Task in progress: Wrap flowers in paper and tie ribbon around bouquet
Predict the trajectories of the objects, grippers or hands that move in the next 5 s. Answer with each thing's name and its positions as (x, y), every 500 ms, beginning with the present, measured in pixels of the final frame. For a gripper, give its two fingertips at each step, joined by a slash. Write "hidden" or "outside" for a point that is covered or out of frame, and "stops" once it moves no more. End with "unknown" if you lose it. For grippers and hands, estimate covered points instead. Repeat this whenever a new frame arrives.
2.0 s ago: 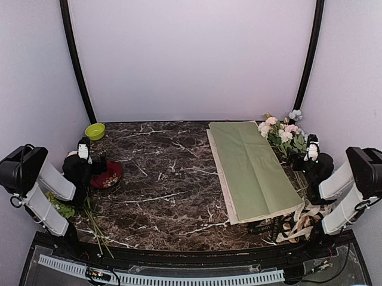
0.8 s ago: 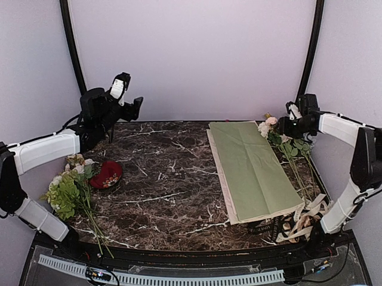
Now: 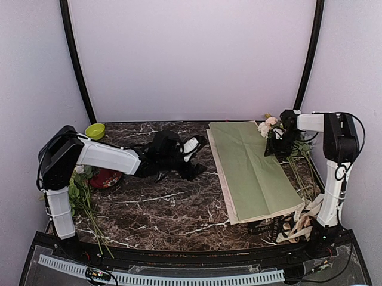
green and peach wrapping paper: (252, 170) (247, 170) (237, 170) (235, 166) (236, 158) (233, 152) (219, 153) (188, 146) (182, 150) (177, 155) (178, 155)
robot's left gripper: (196, 155)/(207, 169) (213, 169)/(222, 181) (213, 175)/(221, 187) (212, 174)/(221, 186) (210, 144)/(220, 166) (202, 163)/(208, 190) (193, 151)/(194, 153) (151, 139)/(151, 139) stops
robot's right gripper: (265, 155)/(276, 157) (264, 155)/(272, 156) (257, 152)/(261, 154) (249, 153)/(249, 153) (245, 125)/(245, 126) (228, 105)/(229, 106) (219, 106)/(219, 106) (221, 109)/(231, 114) (227, 127)/(237, 133) (220, 134)/(227, 141) (215, 123)/(219, 129)

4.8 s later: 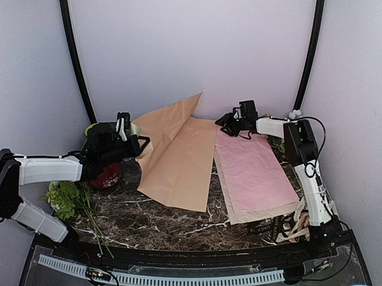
green and peach wrapping paper: (177, 155) (179, 155) (180, 150) (186, 145) (193, 162) (203, 175) (210, 177) stops
robot's left gripper: (149, 139)/(149, 139) (150, 140)/(150, 140) (141, 133)/(141, 133) (132, 137)/(132, 137) (141, 158)/(141, 158) (133, 155)/(151, 155) (138, 137)/(155, 142) (154, 173)/(167, 182) (149, 168)/(163, 177) (148, 144)/(166, 156) (149, 146)/(165, 158)
robot's right gripper: (216, 123)/(221, 129) (209, 126)/(213, 132) (214, 130)/(214, 130) (246, 130)/(246, 130) (257, 172)/(258, 172) (270, 157)/(281, 166) (259, 134)/(272, 138) (244, 167)/(255, 167) (243, 174)/(254, 174) (294, 128)/(304, 132) (302, 156)/(313, 156)

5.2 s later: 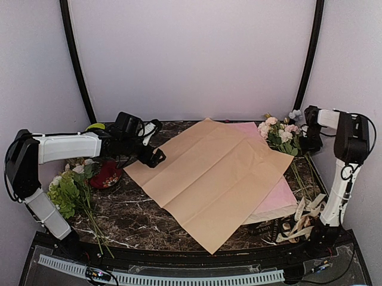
pink flower stem: (297, 147) (297, 145) (293, 133) (267, 82) (204, 120) (206, 142) stops
pale blue flower stem: (304, 143) (304, 143) (304, 143) (303, 144) (303, 144) (303, 144) (303, 144) (302, 144) (301, 143) (301, 130) (274, 67)
robot's right gripper: (303, 154)/(311, 153) (304, 159)/(307, 158) (309, 141)/(310, 140) (272, 99)/(273, 99) (202, 135)/(203, 135) (204, 143)/(210, 145) (284, 124)/(290, 126) (304, 161)/(314, 161) (304, 163)/(305, 163) (315, 149)/(316, 149) (275, 99)/(276, 99)

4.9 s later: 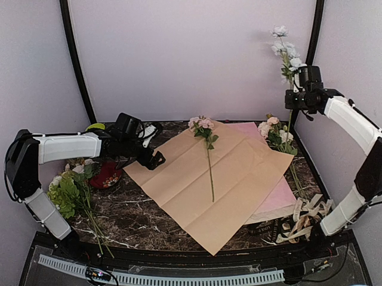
pale blue flower stem: (288, 67) (236, 88) (211, 118) (190, 142) stops
white rose stem: (285, 150) (285, 150) (285, 150) (285, 150) (285, 150) (285, 150) (285, 145) (283, 115) (282, 84) (206, 115) (202, 138)
robot's right gripper: (290, 101)/(291, 101) (198, 141)/(199, 141) (201, 157)/(202, 157) (230, 128)/(236, 128) (292, 162)/(297, 164) (294, 168)/(297, 169) (294, 168)/(298, 170) (298, 165)/(299, 165) (307, 112)/(308, 113) (204, 139)/(205, 139) (203, 158)/(205, 158)

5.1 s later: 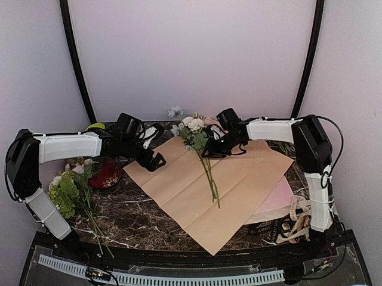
green and white leafy bunch: (67, 201) (67, 201) (67, 201) (67, 201) (64, 198) (60, 193) (56, 152) (107, 107) (144, 88) (169, 91) (189, 108)
robot's left gripper: (151, 151)/(166, 163) (150, 151)/(166, 164) (110, 147)/(126, 146) (74, 190)/(90, 177) (64, 201)/(76, 186) (64, 189)/(65, 188) (48, 148)/(48, 148) (103, 90)/(103, 90) (147, 92)/(147, 92) (146, 99)/(155, 97) (142, 149)/(160, 150)
robot's right gripper: (202, 156)/(208, 157) (235, 121)/(243, 123) (248, 123)/(255, 125) (245, 135)/(251, 136) (243, 138)/(249, 139) (244, 140)/(250, 140) (239, 133)/(245, 133) (200, 117)/(204, 116) (160, 120)/(167, 121) (172, 125)/(173, 125) (204, 159)/(205, 159)

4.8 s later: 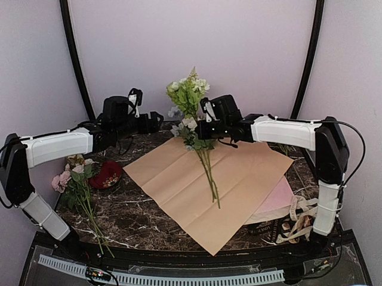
green and white leafy bunch: (189, 98) (188, 120) (186, 142) (186, 155) (186, 155) stops
robot's left gripper: (144, 120)/(163, 118) (141, 171)/(156, 173) (140, 171)/(156, 173) (143, 157)/(156, 161) (157, 156)/(167, 161) (162, 146)/(172, 152) (154, 138)/(170, 148) (179, 182)/(184, 204) (200, 229)/(192, 250) (210, 225)/(203, 245) (206, 226)/(194, 248)
robot's right gripper: (195, 131)/(197, 131) (204, 172)/(205, 171) (198, 174)/(208, 171) (214, 154)/(223, 154) (217, 176)/(220, 176) (210, 180)/(212, 180) (219, 173)/(223, 173) (220, 195)/(225, 194) (218, 213)/(223, 212) (216, 215)/(221, 214) (217, 218)/(222, 216)

